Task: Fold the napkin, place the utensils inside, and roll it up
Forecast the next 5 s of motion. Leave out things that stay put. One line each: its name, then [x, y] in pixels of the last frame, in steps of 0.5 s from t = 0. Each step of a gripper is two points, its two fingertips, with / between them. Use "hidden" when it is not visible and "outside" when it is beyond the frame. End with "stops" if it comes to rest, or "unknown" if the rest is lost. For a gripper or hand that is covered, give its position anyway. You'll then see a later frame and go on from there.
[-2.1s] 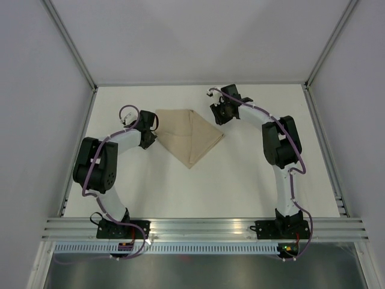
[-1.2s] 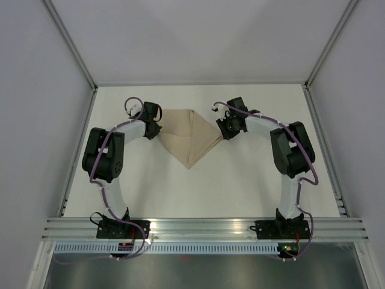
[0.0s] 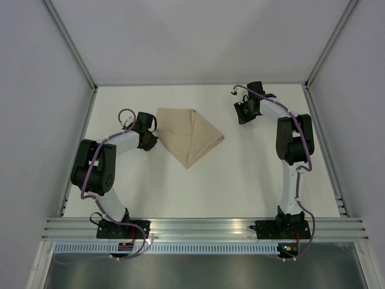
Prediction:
robot's left gripper: [153, 145]/[153, 145] [158, 144]/[158, 144] [157, 143]/[158, 142] [157, 141]/[157, 141] [160, 132]/[161, 132] [163, 128]/[164, 128] [167, 123]/[168, 123] [168, 121]/[171, 119] [160, 118]/[168, 113] [151, 105]/[160, 99] [141, 107]/[152, 103]
robot's right gripper: [240, 123]/[243, 121] [239, 123]/[242, 121] [234, 124]/[237, 122] [220, 129]/[222, 127] [220, 136]/[222, 134] [220, 147]/[222, 145] [217, 153]/[219, 150] [219, 159]/[221, 157] [221, 155]/[223, 152] [216, 144]/[221, 135] [195, 157]/[198, 144]

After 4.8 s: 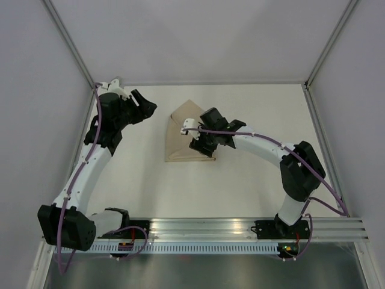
robot's right gripper: [201, 152]/[205, 139] [192, 161]/[194, 146] [190, 161]/[192, 145] [191, 162]/[193, 146] [189, 165]/[191, 149] [180, 161]/[183, 144] [180, 164]/[182, 147] [181, 164]/[183, 147] [190, 164]/[192, 148] [193, 162]/[195, 149] [194, 162]/[196, 150]

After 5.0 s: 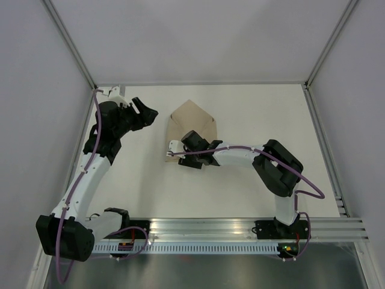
beige cloth napkin: [191, 134] [191, 134] [191, 133] [195, 132] [199, 135] [206, 141] [210, 143] [211, 143] [212, 143] [212, 144] [207, 145]
robot's left gripper: [145, 115]/[156, 112] [148, 120]/[159, 117] [151, 123]/[162, 120] [161, 130]/[171, 129] [163, 127]/[173, 129] [180, 139]/[190, 146] [202, 148]/[211, 158] [202, 153]/[210, 164] [206, 159]/[213, 172] [208, 163]/[212, 169] [212, 168]/[212, 168]
robot's right gripper: [194, 162]/[196, 150] [194, 160]/[195, 152] [194, 157]/[195, 153] [196, 155]/[197, 152] [202, 157]/[203, 156] [210, 165]/[210, 164] [212, 166]/[213, 165] [213, 167]/[214, 166] [214, 167]/[214, 166] [216, 167]/[216, 166] [216, 166]/[218, 165]

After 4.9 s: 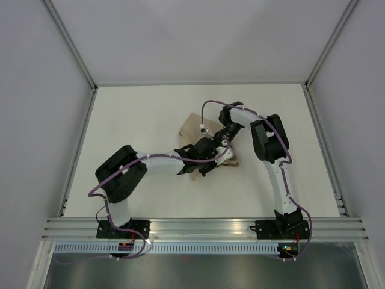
robot's right gripper: [217, 166]/[217, 165] [220, 159]/[223, 154] [235, 151]/[240, 144] [233, 152]/[237, 140] [223, 167]/[222, 153] [221, 166]/[221, 156] [221, 167]/[222, 164] [227, 156]/[229, 144] [218, 179]/[217, 165] [214, 175]/[212, 161] [213, 172]/[211, 164]

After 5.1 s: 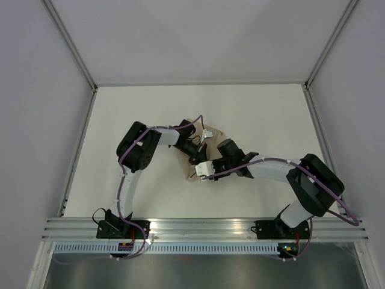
beige cloth napkin: [205, 149] [206, 148] [206, 148] [209, 148] [211, 149] [212, 150] [212, 150] [212, 150] [213, 149] [215, 151] [217, 152]
robot's left gripper: [210, 173]/[210, 173] [207, 171]/[210, 171] [195, 154]/[201, 154] [175, 132]/[183, 133] [193, 142]/[203, 149] [212, 165]/[218, 176] [218, 165]/[222, 175] [216, 167]/[219, 173] [217, 168]/[217, 170] [219, 171]/[220, 173] [221, 171]/[221, 172]
robot's right gripper: [213, 171]/[212, 167] [212, 171]/[211, 168] [213, 170]/[212, 168] [218, 169]/[217, 167] [219, 170]/[219, 169] [219, 171]/[219, 169] [219, 170]/[219, 169] [219, 170]/[219, 169] [220, 171]/[219, 169] [222, 162]/[225, 152] [234, 149]/[242, 139]

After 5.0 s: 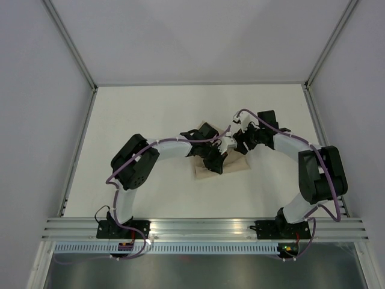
beige cloth napkin: [217, 152] [217, 152] [216, 152] [216, 152] [216, 152] [216, 152] [218, 150] [222, 148] [225, 148] [227, 149] [227, 150]
robot's left gripper: [221, 171]/[221, 172] [220, 171]/[221, 172] [220, 171]/[221, 171] [220, 171]/[221, 172] [220, 171]/[221, 172] [220, 171]/[221, 172] [219, 170]/[221, 171] [204, 152]/[208, 153] [186, 144]/[193, 146] [211, 153]/[217, 163] [225, 164]/[228, 176]
robot's right gripper: [234, 149]/[242, 139] [247, 142]/[257, 134] [245, 156]/[251, 143] [228, 177]/[230, 162] [226, 177]/[227, 163] [224, 172]/[224, 162] [224, 169]/[224, 165] [227, 166]/[227, 163] [229, 166]/[229, 165] [230, 169]/[230, 168] [230, 169]/[230, 169]

